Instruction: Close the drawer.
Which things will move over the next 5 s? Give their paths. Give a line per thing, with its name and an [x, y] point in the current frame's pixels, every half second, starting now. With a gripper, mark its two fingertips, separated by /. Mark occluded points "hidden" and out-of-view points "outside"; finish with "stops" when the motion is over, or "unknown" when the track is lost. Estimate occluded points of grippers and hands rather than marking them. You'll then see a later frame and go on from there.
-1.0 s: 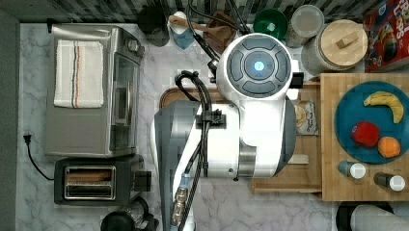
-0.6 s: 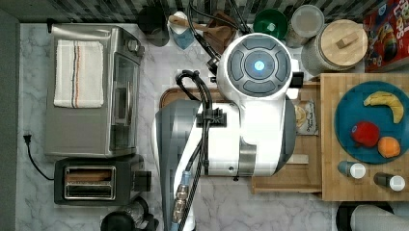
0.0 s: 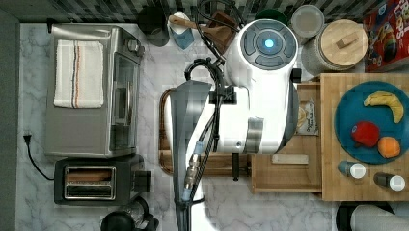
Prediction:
wooden drawer: [288, 137] [288, 137] [288, 137] [288, 137] [288, 137] [289, 137] [295, 137] [302, 137] [320, 137] [341, 137] [346, 137]
bag of potato chips: [289, 119] [289, 119] [289, 119] [289, 119] [289, 119] [291, 119] [297, 119] [304, 119] [313, 119] hidden hidden
pale rectangular bar: [289, 159] [289, 159] [289, 159] [289, 159] [289, 159] [291, 159] [297, 159] [304, 159] [313, 159] hidden hidden
gripper: [246, 105]/[222, 80] [237, 94]/[213, 73] [217, 116]/[202, 107] [206, 118]/[201, 116] [217, 119]/[212, 119] [227, 122]/[222, 122] [240, 124]/[235, 124] [248, 121]/[243, 122] [262, 122]/[257, 123] [292, 126]/[287, 127] [303, 123]/[298, 124]

